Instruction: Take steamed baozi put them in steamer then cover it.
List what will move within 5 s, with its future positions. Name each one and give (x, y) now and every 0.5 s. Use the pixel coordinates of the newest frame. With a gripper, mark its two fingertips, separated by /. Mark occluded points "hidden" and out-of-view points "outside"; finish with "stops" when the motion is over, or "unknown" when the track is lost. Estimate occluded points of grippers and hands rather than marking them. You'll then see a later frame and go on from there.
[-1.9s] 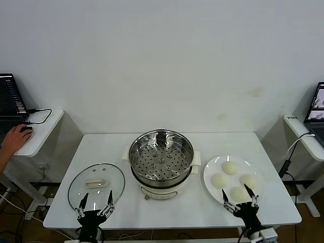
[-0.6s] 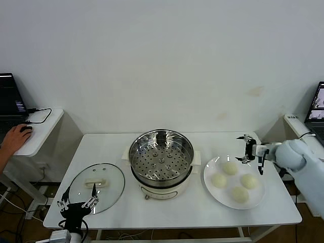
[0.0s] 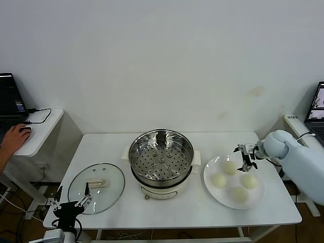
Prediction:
white baozi: (230, 168) (230, 168) (230, 168) (229, 167) (230, 163) (216, 139) (192, 124) (167, 133) (161, 142) (160, 144) (159, 145)
robot's left gripper: (61, 186)/(87, 183) (59, 187)/(85, 183) (59, 187)/(85, 183) (59, 187)/(84, 183) (59, 186)/(84, 182) (61, 183)/(87, 180) (56, 181)/(83, 178) (51, 183)/(78, 179) (49, 183)/(76, 179) (48, 183)/(75, 179) (49, 180)/(76, 177)
robot's right gripper: (235, 154)/(238, 171) (233, 158)/(236, 174) (231, 161)/(233, 175) (230, 163)/(233, 174) (232, 158)/(234, 168) (224, 129)/(226, 140) (186, 116)/(192, 128) (162, 130)/(172, 139) (158, 139)/(169, 145) (153, 139)/(169, 147) (168, 121)/(182, 135)

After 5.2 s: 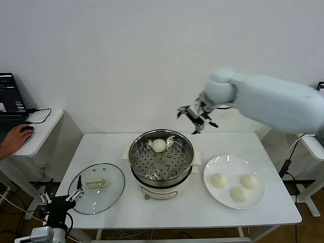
white baozi: (219, 180) (219, 180) (219, 180) (219, 180) (218, 180) (218, 180) (221, 173) (217, 155) (197, 142) (172, 148) (148, 155)
robot's left gripper: (52, 179)/(79, 176) (55, 179)/(81, 176) (53, 180)/(80, 177) (51, 183)/(78, 180) (53, 184)/(79, 181) (53, 185)/(79, 182) (53, 185)/(79, 181) (57, 180)/(83, 178) (53, 178)/(80, 176) stops
robot's right gripper: (186, 119)/(198, 136) (225, 140)/(233, 159) (229, 157)/(235, 175) (223, 167)/(229, 185) (217, 171)/(223, 188) (216, 173)/(221, 187) (220, 170)/(223, 182) (221, 146)/(224, 159) (185, 131)/(188, 145) (156, 140)/(158, 154) (144, 149)/(145, 162)

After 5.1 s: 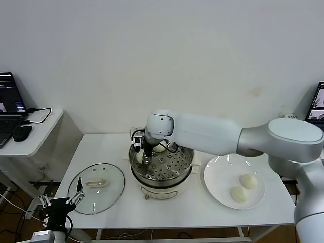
white baozi: (239, 194) (239, 194) (239, 194) (239, 194) (240, 194) (240, 194) (240, 193) (239, 187) (234, 175) (216, 147) (191, 154)
robot's left gripper: (51, 180)/(79, 178) (52, 179)/(80, 176) (58, 177)/(85, 175) (62, 180)/(88, 179) (62, 183)/(89, 182) (58, 183)/(85, 181) (58, 183)/(85, 181) (58, 183)/(85, 181) (58, 181)/(85, 179) (58, 180)/(85, 178) (53, 180)/(81, 177)
robot's right gripper: (143, 150)/(144, 163) (148, 144)/(149, 162) (189, 137)/(194, 155) (230, 154)/(237, 174) (241, 175)/(249, 195) (243, 184)/(250, 203) (240, 186)/(246, 204) (238, 187)/(243, 201) (236, 171)/(240, 184) (215, 135)/(219, 148) (178, 141)/(186, 154)

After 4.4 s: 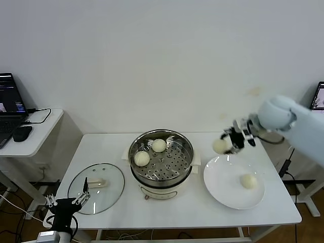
white baozi: (221, 146) (196, 152) (171, 159) (161, 166) (158, 171) stops
robot's left gripper: (58, 179)/(86, 178) (54, 180)/(82, 178) (50, 181)/(78, 177) (48, 181)/(77, 178) (48, 181)/(77, 178) (49, 178)/(77, 175) (56, 176)/(83, 173) (58, 177)/(86, 175) (55, 178)/(83, 176) stops
robot's right gripper: (222, 141)/(225, 154) (184, 137)/(191, 150) (165, 153)/(176, 163) (155, 163)/(168, 169) (153, 167)/(170, 173) (159, 156)/(178, 165) (204, 141)/(217, 158) (241, 156)/(249, 175) (254, 169)/(261, 187) (250, 173)/(255, 190) (248, 175)/(252, 189)

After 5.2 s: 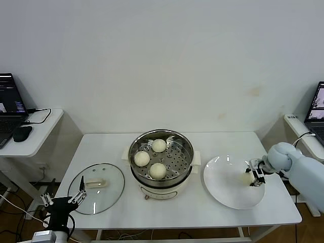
white baozi: (248, 178) (241, 156) (198, 141) (176, 146) (174, 153) (175, 155) stops
robot's left gripper: (54, 179)/(82, 176) (57, 177)/(84, 175) (57, 175)/(84, 173) (54, 176)/(82, 173) (54, 176)/(82, 174) (54, 176)/(82, 173) (56, 174)/(83, 171) (60, 177)/(87, 175) (65, 178)/(91, 178) (69, 177)/(87, 187) (85, 181)/(92, 192)
robot's right gripper: (248, 174)/(251, 187) (242, 154)/(246, 167) (203, 131)/(206, 146) (176, 138)/(177, 152) (176, 146)/(177, 160) (177, 144)/(177, 161) (182, 134)/(179, 153) (189, 123)/(177, 140) (216, 127)/(196, 138) (267, 147)/(243, 151) (289, 165)/(263, 165)

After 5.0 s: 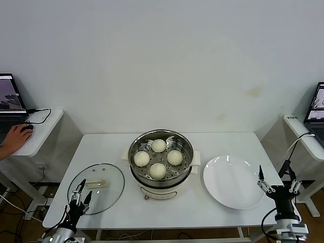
glass lid with cream handle: (96, 189) (96, 189) (96, 189) (96, 188) (86, 184) (74, 170) (96, 156) (127, 150) (145, 148) (156, 151) (159, 153)
robot's left gripper: (85, 181)/(92, 192) (89, 174)/(94, 186) (91, 167)/(95, 179) (92, 169)/(94, 175) (89, 170)/(89, 171) (70, 157)/(71, 158) (81, 135)/(82, 136) (120, 131)/(120, 132) (139, 128)/(140, 129) (152, 130)/(152, 131) (159, 133)/(159, 134)
robot's right gripper: (289, 165)/(263, 165) (299, 175)/(272, 173) (302, 180)/(274, 178) (299, 181)/(271, 179) (293, 179)/(266, 178) (287, 178)/(260, 178) (280, 179)/(255, 181) (266, 182)/(242, 184) (258, 185)/(235, 188) (256, 186)/(233, 190) (253, 187)/(231, 191)

